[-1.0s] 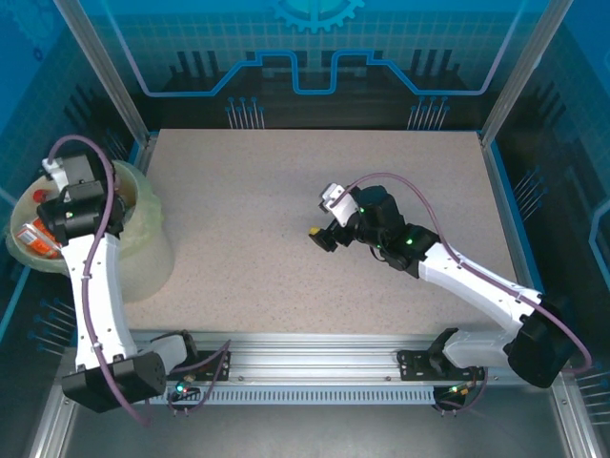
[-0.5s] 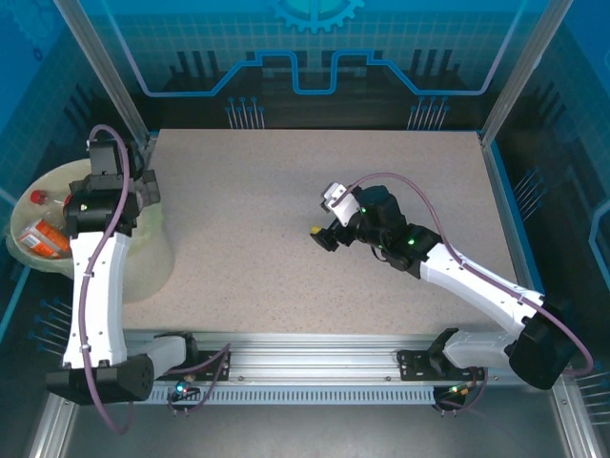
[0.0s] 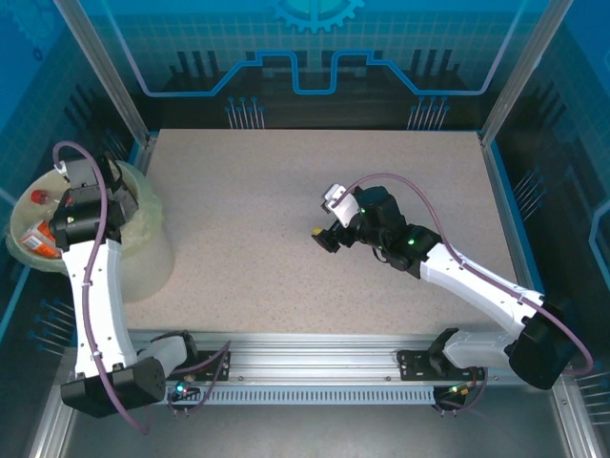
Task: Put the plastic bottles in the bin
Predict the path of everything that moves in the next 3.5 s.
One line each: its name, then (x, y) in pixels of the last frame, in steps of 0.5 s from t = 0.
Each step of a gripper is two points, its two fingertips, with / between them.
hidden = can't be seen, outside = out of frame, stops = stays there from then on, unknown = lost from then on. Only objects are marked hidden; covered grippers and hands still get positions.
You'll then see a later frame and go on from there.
robot's left gripper: (91, 210)/(116, 197) (90, 206)/(119, 189) (139, 173)/(163, 157) (210, 174)/(236, 161) (200, 200)/(230, 190) (191, 211)/(224, 205) (195, 222)/(226, 219) (193, 217)/(225, 213)
robot's right gripper: (317, 228)/(342, 198) (318, 228)/(343, 200) (331, 222)/(360, 196) (395, 212)/(432, 209) (405, 222)/(439, 222) (393, 220)/(424, 215) stops

